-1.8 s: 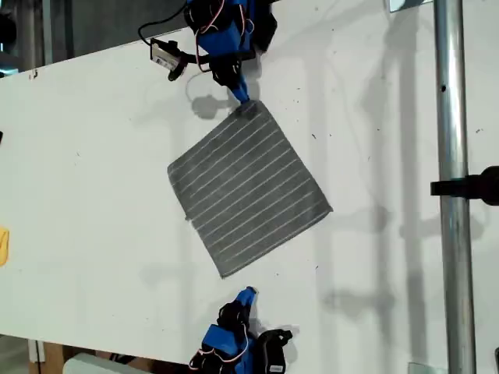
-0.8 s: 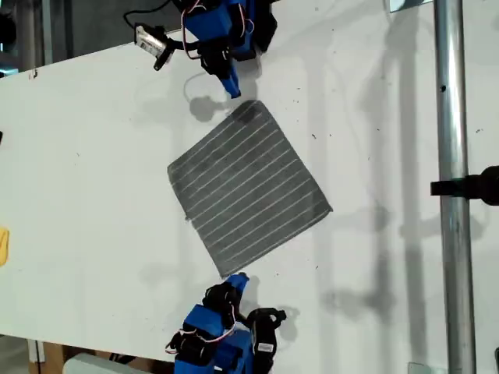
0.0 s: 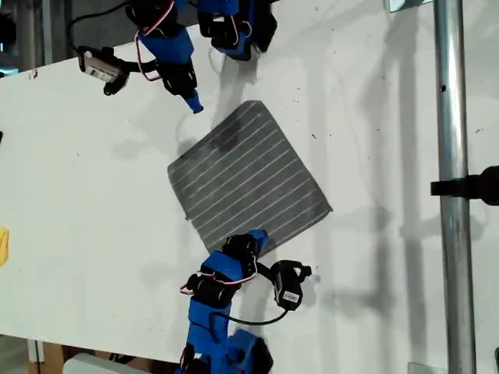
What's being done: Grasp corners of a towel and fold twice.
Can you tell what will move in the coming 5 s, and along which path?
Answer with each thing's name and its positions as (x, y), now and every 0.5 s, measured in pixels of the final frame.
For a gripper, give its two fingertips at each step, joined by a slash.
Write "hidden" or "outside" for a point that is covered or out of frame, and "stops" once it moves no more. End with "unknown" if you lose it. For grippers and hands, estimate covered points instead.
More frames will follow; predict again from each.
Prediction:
gray striped towel: (246, 188) (246, 188) (246, 188) (246, 188) (246, 188) (246, 188) (246, 188) (248, 187) (249, 187) (250, 200) (250, 211)
robot's left gripper: (263, 231)/(263, 231) (269, 223)/(269, 223) (278, 220)/(278, 220) (285, 213)/(285, 213) (301, 213)/(301, 213) (304, 212)/(304, 212) (308, 213)/(308, 213) (310, 210)/(310, 210) (309, 216)/(309, 216) (305, 254)/(305, 254) (296, 280)/(296, 280)
robot's right gripper: (195, 111)/(195, 111) (184, 117)/(184, 117) (190, 122)/(190, 121) (208, 118)/(207, 117) (213, 116)/(211, 111) (225, 110)/(219, 99) (234, 120)/(234, 120) (253, 121)/(253, 121) (266, 127)/(266, 127) (284, 150)/(284, 150) (283, 147)/(283, 147)

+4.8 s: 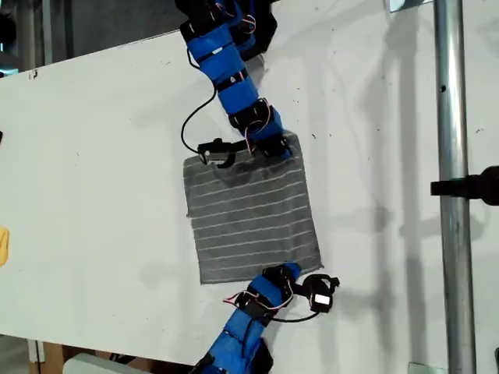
robot's left gripper: (299, 275)/(299, 275) (292, 287)/(292, 287) (270, 288)/(270, 288) (257, 295)/(257, 295) (259, 294)/(259, 294) (260, 293)/(260, 293) (260, 295)/(260, 295) (261, 294)/(261, 294) (260, 295)/(260, 295) (269, 266)/(269, 266) (276, 266)/(292, 249)
robot's right gripper: (285, 152)/(285, 152) (272, 147)/(272, 147) (239, 134)/(239, 134) (229, 115)/(223, 107) (234, 111)/(211, 92) (266, 119)/(241, 104) (268, 128)/(246, 113) (272, 141)/(261, 134) (272, 145)/(271, 145) stops

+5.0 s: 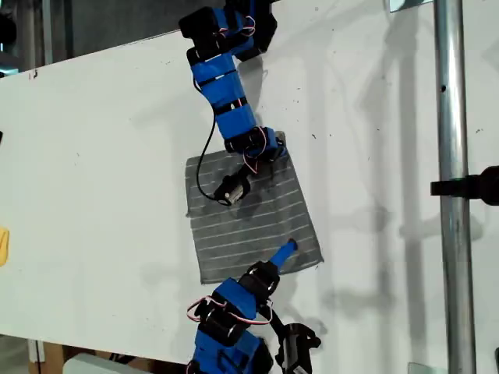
gray striped towel: (249, 210) (249, 210) (249, 210) (249, 210) (249, 210) (248, 210) (250, 211) (252, 212) (236, 215) (229, 215) (231, 213)
robot's left gripper: (276, 266)/(292, 249) (303, 265)/(319, 244) (311, 262)/(323, 244) (304, 267)/(317, 248) (302, 256)/(311, 240) (307, 251)/(307, 251) (315, 262)/(316, 262) (290, 262)/(290, 262) (226, 268)/(226, 267) (239, 272)/(239, 272) (260, 266)/(260, 266)
robot's right gripper: (274, 145)/(273, 145) (275, 145)/(275, 145) (277, 145)/(276, 145) (277, 145)/(277, 145) (277, 145)/(277, 145) (277, 145)/(277, 145) (289, 144)/(288, 144) (266, 155)/(265, 154) (201, 167)/(201, 167) (212, 163)/(212, 163) (220, 154)/(219, 153)

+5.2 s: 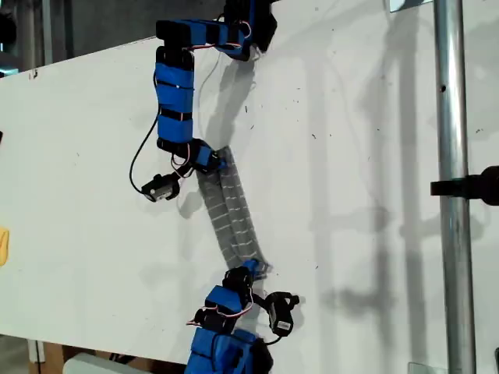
gray striped towel: (230, 212) (226, 209) (228, 209) (228, 210) (228, 210) (229, 212) (230, 214) (233, 207) (247, 155) (253, 153) (253, 158)
robot's left gripper: (261, 267)/(261, 266) (259, 276)/(259, 259) (254, 292)/(253, 283) (269, 310)/(268, 296) (274, 301)/(274, 301) (273, 298)/(273, 298) stops
robot's right gripper: (217, 153)/(217, 153) (206, 144)/(198, 131) (173, 106)/(170, 88) (171, 84)/(177, 65) (179, 91)/(184, 68) (187, 126)/(184, 99) (212, 154)/(212, 131) (219, 163)/(219, 162) (221, 95)/(221, 94) (239, 149)/(239, 148) (225, 177)/(221, 156)

